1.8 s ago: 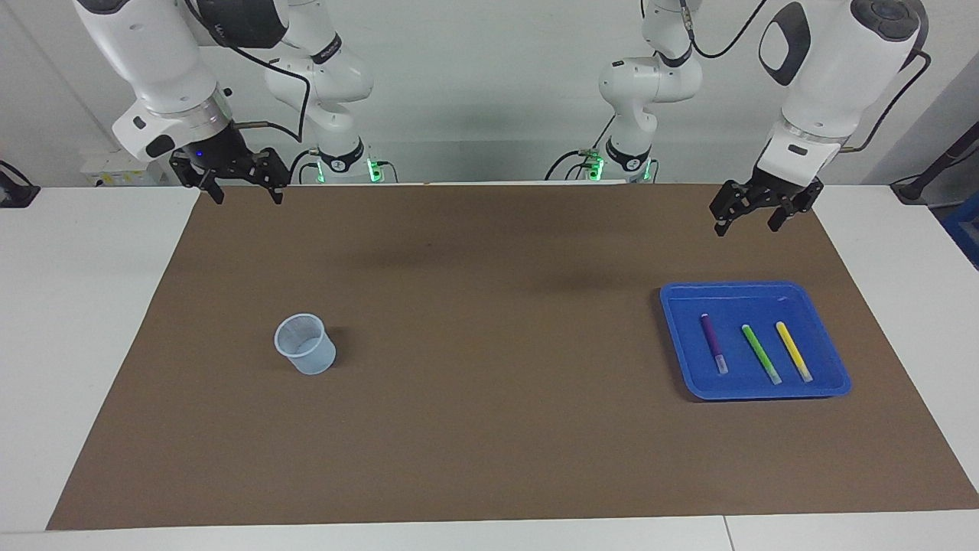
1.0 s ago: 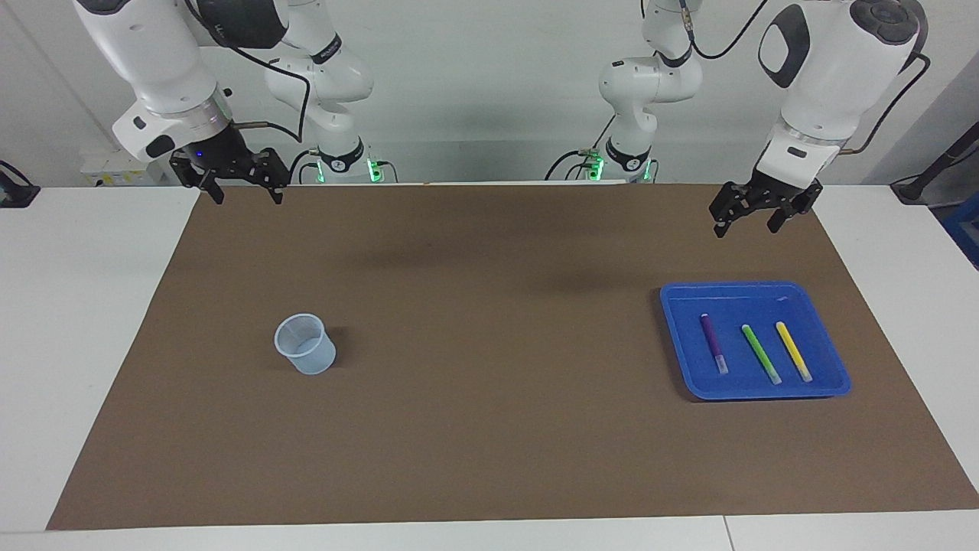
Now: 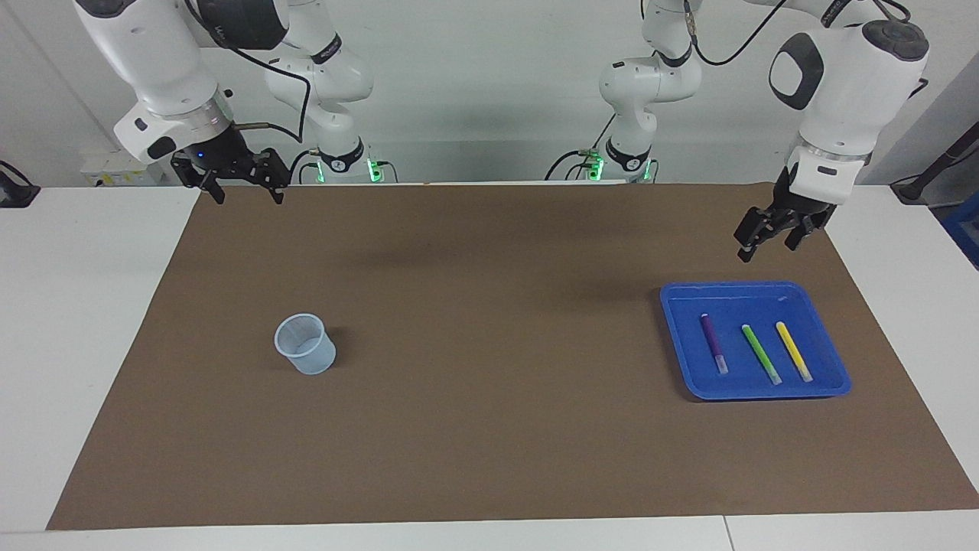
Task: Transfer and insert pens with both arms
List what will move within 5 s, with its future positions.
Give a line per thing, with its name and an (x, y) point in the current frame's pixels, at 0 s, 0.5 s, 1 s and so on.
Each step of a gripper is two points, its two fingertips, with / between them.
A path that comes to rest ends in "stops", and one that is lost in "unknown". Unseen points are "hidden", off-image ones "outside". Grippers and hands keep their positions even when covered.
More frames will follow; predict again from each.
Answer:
purple pen: (713, 343) (713, 343) (713, 343) (713, 343) (713, 343) (713, 343) (714, 343) (717, 343) (730, 336) (728, 325) (671, 309)
robot's left gripper: (747, 260)/(790, 248) (741, 314)/(783, 304) (730, 346)/(772, 337) (719, 360)/(760, 353) (708, 355)/(748, 348) (700, 350)/(736, 345) (709, 351)/(727, 348) (714, 350)/(721, 349) (728, 342)/(735, 340) (728, 331)/(733, 328) (669, 317)/(672, 313)
robot's right gripper: (223, 199)/(278, 199) (224, 199)/(278, 199) (225, 197)/(279, 197) (228, 197)/(281, 197) (229, 195)/(282, 195) (229, 195)/(282, 195) (229, 195)/(282, 195) (229, 195)/(282, 195) (221, 194)/(274, 193) (215, 194)/(269, 187) (249, 195)/(298, 181)

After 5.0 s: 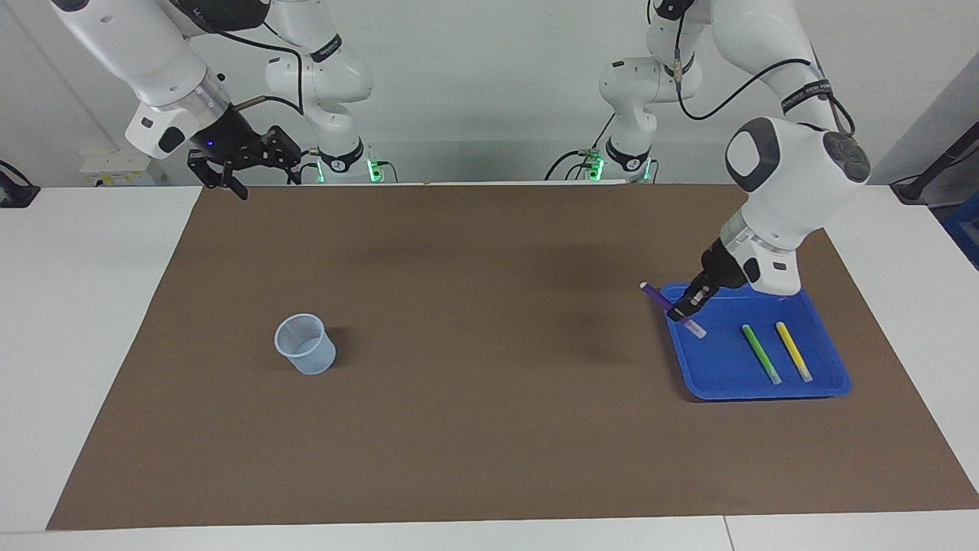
purple pen: (673, 309) (614, 299) (549, 288) (475, 276) (439, 264) (421, 252) (419, 251) (419, 252) (419, 253) (418, 254) (408, 255)
robot's left gripper: (672, 318)/(675, 313) (603, 307)/(605, 301) (541, 294)/(542, 288) (475, 286)/(474, 280) (438, 271)/(437, 265) (420, 260)/(420, 254) (421, 261)/(421, 255) (421, 261)/(421, 256) (421, 263)/(421, 257) (421, 264)/(421, 258) (428, 267)/(427, 239)
robot's right gripper: (248, 194)/(297, 181) (297, 210)/(337, 193) (342, 228)/(377, 208) (376, 239)/(413, 216) (379, 243)/(414, 220) (386, 249)/(419, 227) (392, 247)/(412, 234) (393, 246)/(407, 237) (396, 244)/(405, 238) (396, 244)/(404, 238) (376, 242)/(384, 238)

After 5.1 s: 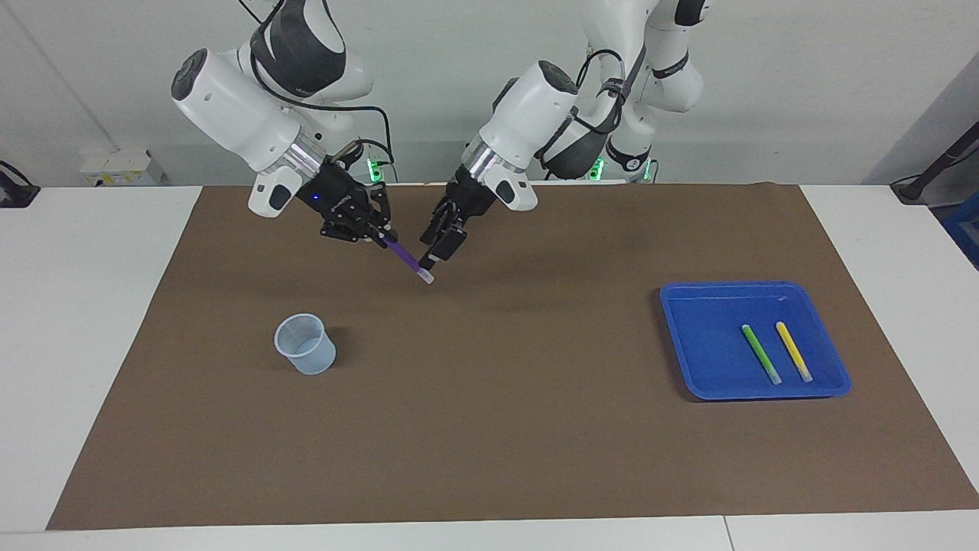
purple pen: (405, 256) (337, 264) (286, 301) (289, 330) (290, 338) (299, 342) stops
robot's left gripper: (437, 268)/(435, 238) (512, 298)/(495, 267) (567, 305)/(546, 278) (657, 321)/(647, 293) (714, 312)/(726, 290) (736, 310)/(767, 296) (761, 330)/(796, 321) (761, 357)/(793, 351) (752, 357)/(782, 351) (749, 357)/(775, 352) (756, 356)/(763, 355)
robot's right gripper: (360, 242)/(368, 237) (296, 255)/(306, 252) (272, 288)/(282, 286) (275, 314)/(287, 311) (251, 307)/(301, 296) (214, 241)/(271, 232) (233, 222)/(288, 217) (243, 223)/(298, 217) stops

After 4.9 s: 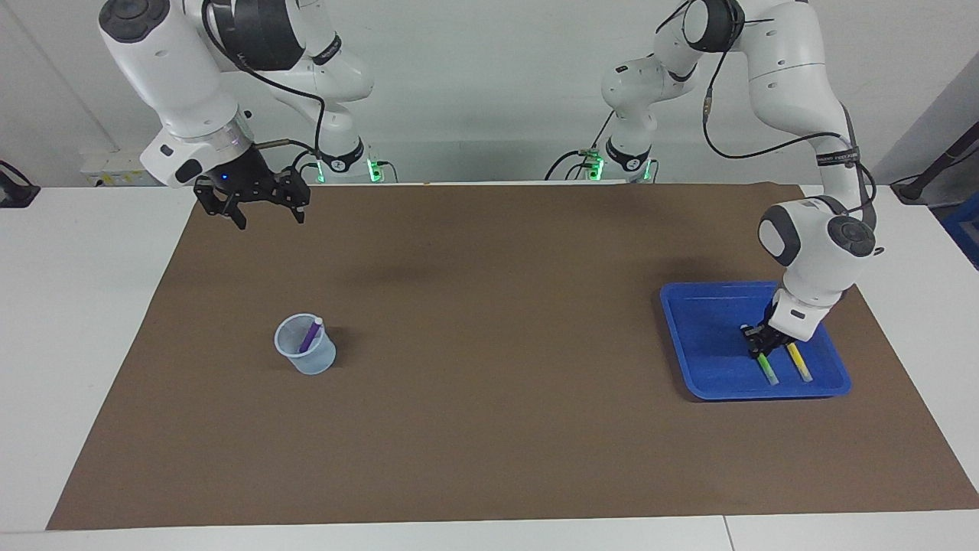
green pen: (759, 355) (762, 353) (764, 349) (753, 335) (691, 317) (607, 301) (532, 291) (484, 286) (455, 273) (447, 269) (443, 269)
robot's left gripper: (754, 357)/(766, 355) (757, 356)/(764, 355) (762, 353)/(769, 351) (750, 336)/(755, 333) (697, 320)/(701, 315) (599, 300)/(602, 295) (531, 298)/(531, 292) (484, 294)/(483, 288) (451, 279)/(449, 274) (442, 274)/(441, 270) (438, 273)/(437, 268)
robot's right gripper: (245, 224)/(299, 219) (243, 225)/(297, 219) (245, 224)/(299, 219) (246, 225)/(299, 219) (255, 226)/(307, 219) (302, 233)/(346, 220) (363, 254)/(397, 236) (391, 263)/(428, 242) (408, 262)/(445, 241) (413, 264)/(439, 250) (414, 263)/(432, 253)

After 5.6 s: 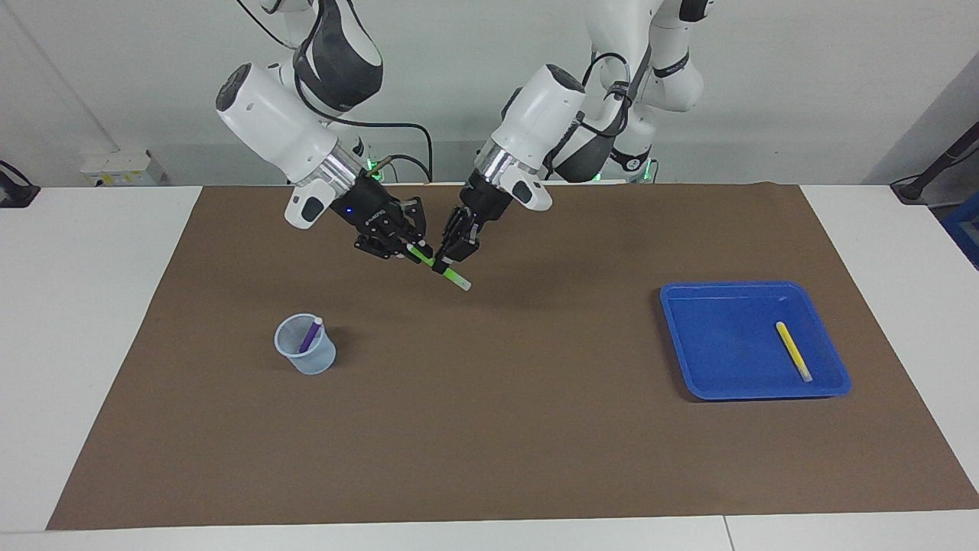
green pen: (439, 268) (439, 268) (433, 268) (383, 276) (325, 290) (295, 306) (295, 343) stops
robot's left gripper: (437, 273)/(436, 268) (437, 273)/(436, 268) (460, 261)/(455, 236) (497, 261)/(507, 235) (561, 268)/(584, 246) (661, 285)/(680, 263) (716, 289)/(726, 264) (753, 293)/(765, 267) (778, 321)/(799, 298) (797, 342)/(838, 329) (789, 359)/(830, 350)
robot's right gripper: (420, 260)/(429, 255) (420, 260)/(429, 255) (415, 260)/(424, 256) (363, 270)/(374, 266) (302, 284)/(313, 282) (274, 302)/(285, 300) (271, 319)/(293, 314) (246, 289)/(299, 278) (234, 239)/(290, 231) stops

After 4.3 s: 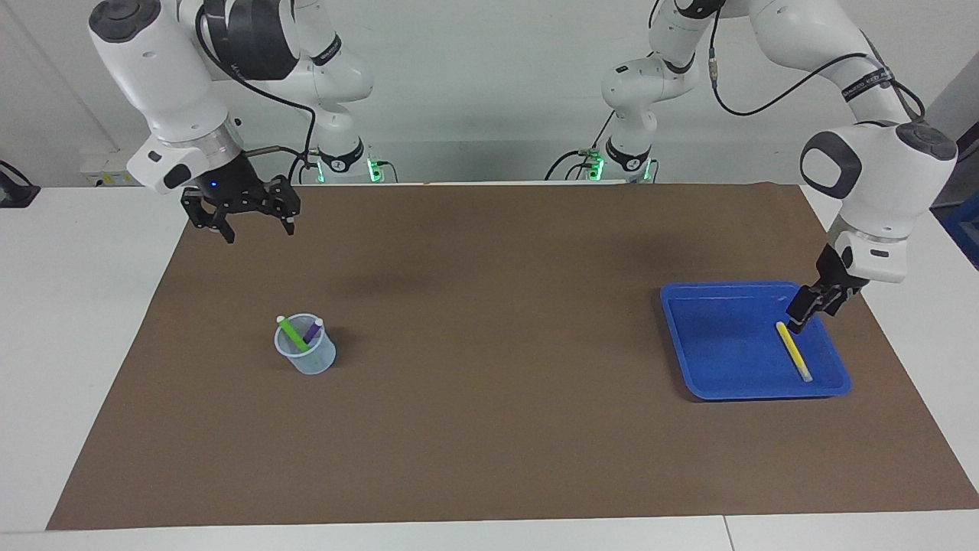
yellow pen: (794, 352) (794, 352) (794, 352) (794, 352) (793, 352) (791, 352) (788, 353) (783, 356) (743, 352) (665, 337) (574, 320)
robot's left gripper: (800, 332)/(834, 316) (791, 355)/(833, 346) (782, 358)/(821, 348) (769, 354)/(808, 346) (770, 354)/(802, 347) (781, 353)/(792, 350) (783, 351)/(791, 349) (782, 355)/(787, 352) (740, 354)/(742, 349) (655, 342)/(655, 334) (565, 325)/(564, 318)
robot's right gripper: (235, 239)/(290, 231) (241, 239)/(295, 232) (241, 238)/(295, 232) (236, 238)/(291, 233) (229, 239)/(284, 233) (235, 236)/(289, 229) (237, 230)/(291, 222) (229, 227)/(283, 221) (230, 229)/(283, 223) (243, 232)/(294, 224) (268, 233)/(315, 219)

